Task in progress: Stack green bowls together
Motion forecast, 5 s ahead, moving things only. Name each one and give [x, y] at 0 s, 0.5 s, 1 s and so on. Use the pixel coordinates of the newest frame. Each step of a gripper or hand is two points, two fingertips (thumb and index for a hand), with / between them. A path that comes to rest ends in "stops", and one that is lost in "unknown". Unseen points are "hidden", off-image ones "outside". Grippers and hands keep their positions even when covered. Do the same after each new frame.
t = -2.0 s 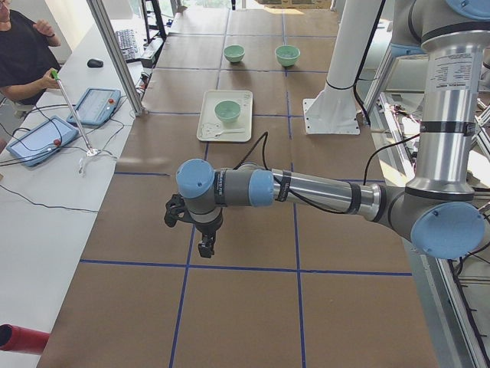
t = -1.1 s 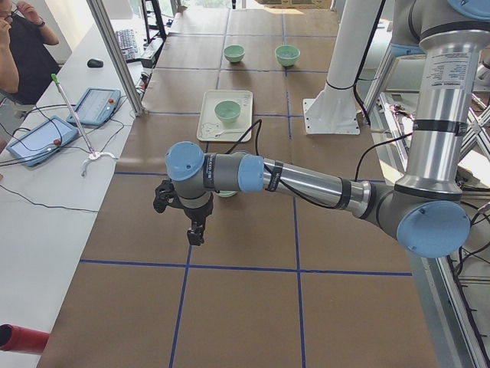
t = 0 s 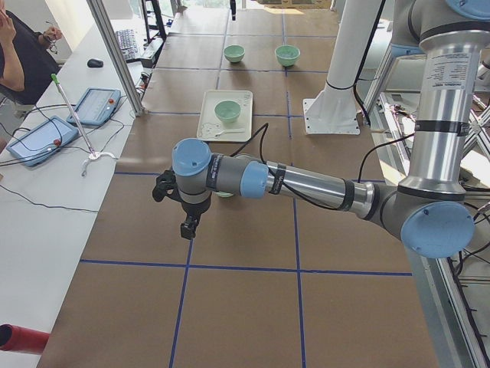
green bowl: [234, 54] [234, 54] [234, 54] [232, 64] [229, 75] [227, 86] [227, 93] [227, 100] [227, 104] stops
hand on the left: [9, 20]/[4, 11] [10, 20]/[4, 11] [11, 19]/[5, 11] [10, 17]/[4, 9] [9, 16]/[4, 8] [8, 14]/[3, 7] [20, 28]/[19, 25] [33, 44]/[36, 45] [38, 50]/[42, 52] stops
hand on the right: [45, 35]/[51, 37] [44, 35]/[49, 38] [43, 35]/[48, 38] [42, 35]/[47, 38] [41, 35]/[46, 38] [41, 35]/[45, 38] [31, 28]/[32, 28] [21, 20]/[19, 16] [16, 17]/[12, 11] stops
robot's left gripper: [191, 235]/[204, 210] [190, 234]/[203, 209] [190, 233]/[203, 209] [190, 232]/[202, 207] [190, 230]/[203, 205] [191, 226]/[204, 202] [191, 226]/[204, 202] [191, 226]/[204, 201] [192, 225]/[204, 201] [191, 224]/[204, 200] [194, 219]/[206, 195]
robot's right gripper: [232, 30]/[232, 24] [233, 47]/[234, 41] [234, 52]/[235, 47] [234, 52]/[234, 51] [231, 54]/[231, 54] [230, 82]/[231, 82] [229, 96]/[230, 95] [231, 99]/[232, 99] [230, 102]/[230, 101] stops

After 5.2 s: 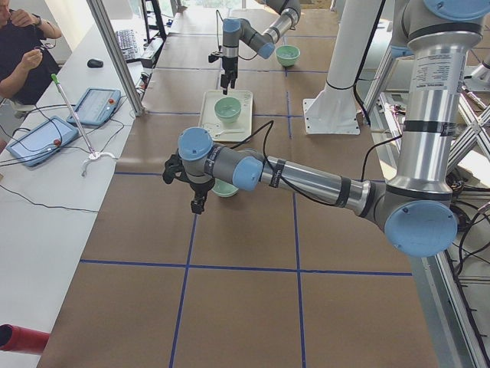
green bowl: [224, 186] [224, 186] [224, 186] [224, 186] [223, 158] [221, 117] [222, 101] [224, 102] [225, 103] stops
hand on the left: [38, 51]/[41, 53] [38, 49]/[41, 52] [37, 48]/[41, 50] [37, 47]/[41, 49] [26, 36]/[28, 35] [14, 23]/[13, 18] [26, 37]/[26, 38] [51, 69]/[57, 80] [56, 72]/[62, 83] stops
hand on the right: [14, 21]/[11, 15] [23, 28]/[21, 22] [32, 34]/[31, 30] [42, 41]/[42, 37] [32, 29]/[30, 25] [20, 13]/[17, 9] [31, 28]/[30, 27] [56, 62]/[59, 66] outside outside outside
robot's left gripper: [201, 210]/[210, 187] [220, 198]/[223, 179] [224, 202]/[225, 186] [226, 199]/[226, 195] [220, 172]/[220, 172] [223, 116]/[223, 115] [226, 109]/[226, 108] [228, 111]/[228, 110] [229, 113]/[229, 112] stops
robot's right gripper: [225, 97]/[231, 91] [220, 73]/[227, 69] [221, 70]/[226, 66] [221, 70]/[227, 66] [220, 67]/[225, 62] [218, 53]/[223, 49] stops

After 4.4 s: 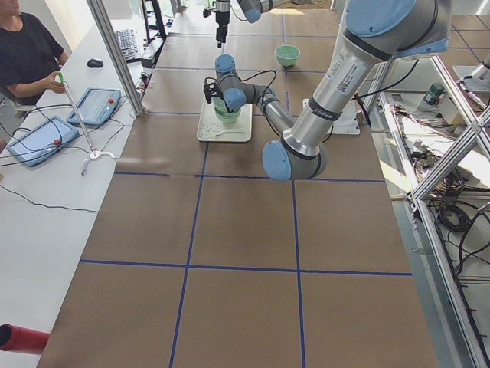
robot's left gripper: [229, 113]/[229, 112] [229, 115]/[228, 114] [229, 117]/[228, 113] [225, 119]/[224, 104] [208, 145]/[213, 128] [180, 205]/[194, 186] [178, 254]/[192, 230] [191, 267]/[202, 240] [195, 269]/[205, 243] [202, 273]/[211, 246] [202, 273]/[211, 246]
robot's right gripper: [219, 50]/[223, 46] [219, 50]/[223, 46] [219, 50]/[223, 46] [218, 49]/[223, 45] [217, 38]/[220, 33] [219, 23]/[219, 17] [222, 8]/[221, 2] [222, 8]/[220, 2] [223, 10]/[221, 4] [224, 11]/[223, 6] [227, 13]/[225, 7]

